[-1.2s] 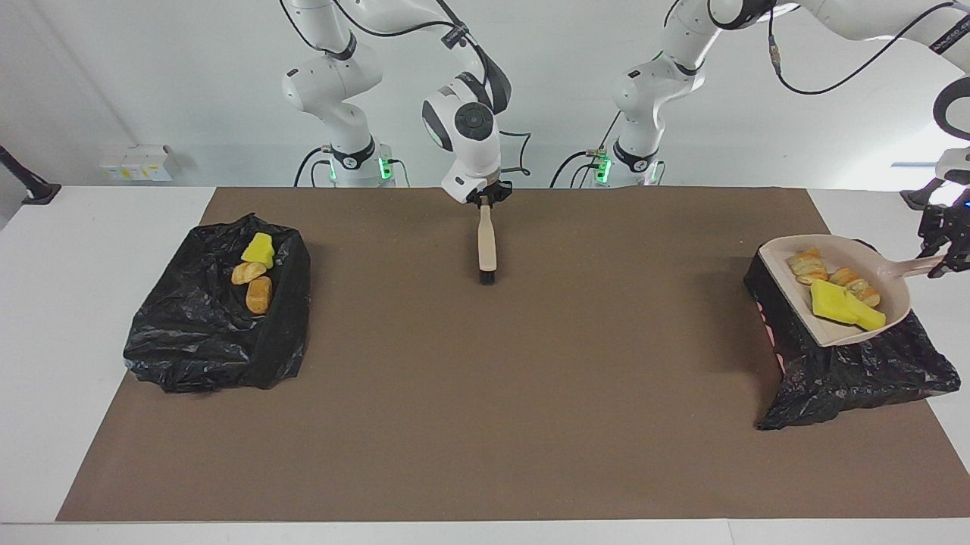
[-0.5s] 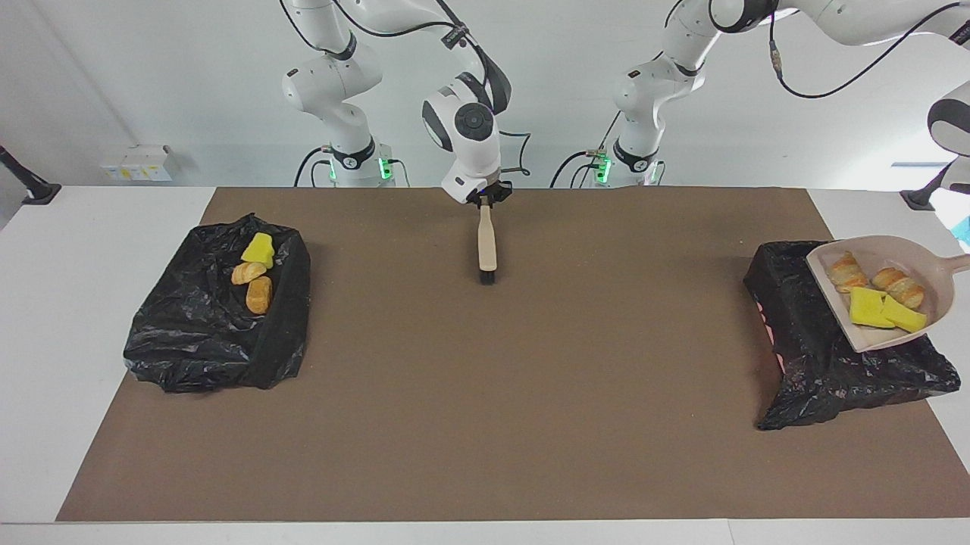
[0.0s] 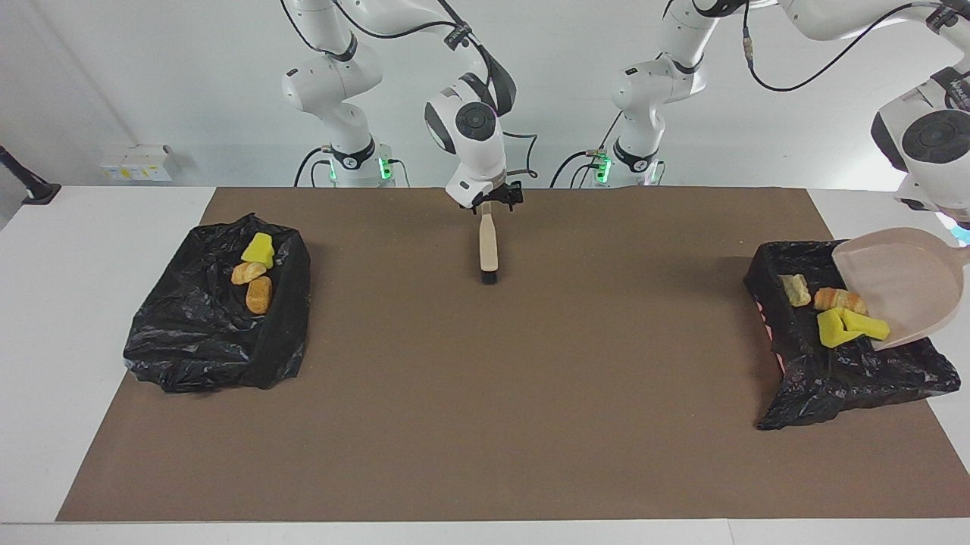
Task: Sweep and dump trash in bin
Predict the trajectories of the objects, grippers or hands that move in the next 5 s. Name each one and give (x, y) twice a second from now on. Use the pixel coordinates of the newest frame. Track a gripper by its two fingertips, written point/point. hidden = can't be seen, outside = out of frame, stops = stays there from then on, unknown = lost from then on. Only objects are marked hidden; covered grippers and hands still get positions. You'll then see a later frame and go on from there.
beige dustpan: (905, 285) (927, 265) (860, 279) (782, 299) (703, 312) (601, 313) (540, 332) (502, 351) (485, 363) stops
robot's left gripper: outside outside (955, 218)/(967, 231) (826, 246)/(840, 256) (717, 252)/(731, 260) (616, 243)/(631, 248) (535, 264)/(550, 268) (512, 278)/(526, 280) (489, 294)/(503, 296) (488, 294)/(521, 297) (553, 310)/(598, 307)
robot's right gripper: (477, 211)/(509, 208) (462, 227)/(501, 225) (402, 249)/(445, 249) (287, 238)/(335, 242) (213, 180)/(266, 184) (210, 169)/(265, 173) stops

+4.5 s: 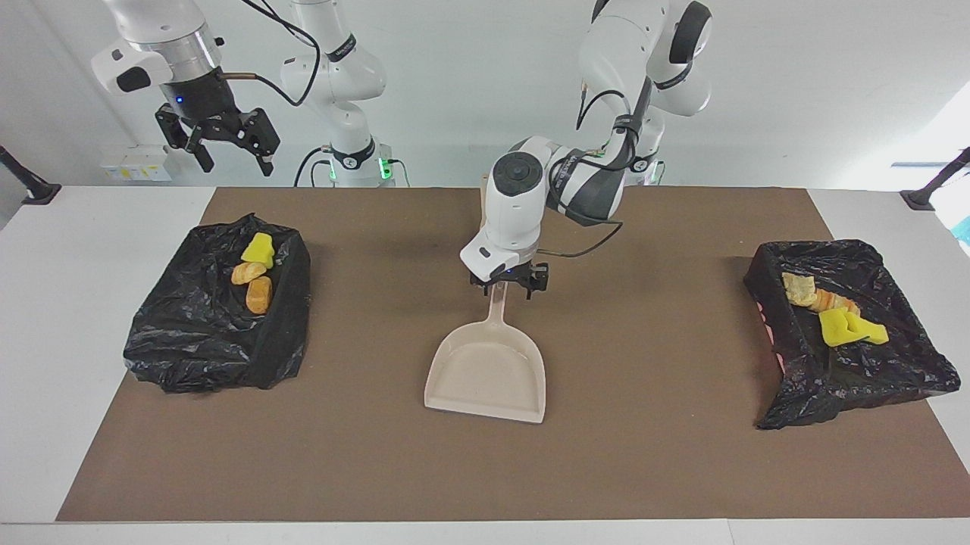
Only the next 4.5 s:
robot's left gripper: (489, 293)/(526, 296) (561, 312)/(606, 309) (643, 321)/(691, 321) (724, 308)/(774, 311) (759, 293)/(810, 296) (769, 287)/(819, 290) (756, 258)/(807, 261) (766, 226)/(818, 229) (766, 222)/(818, 225) (762, 218)/(814, 221)

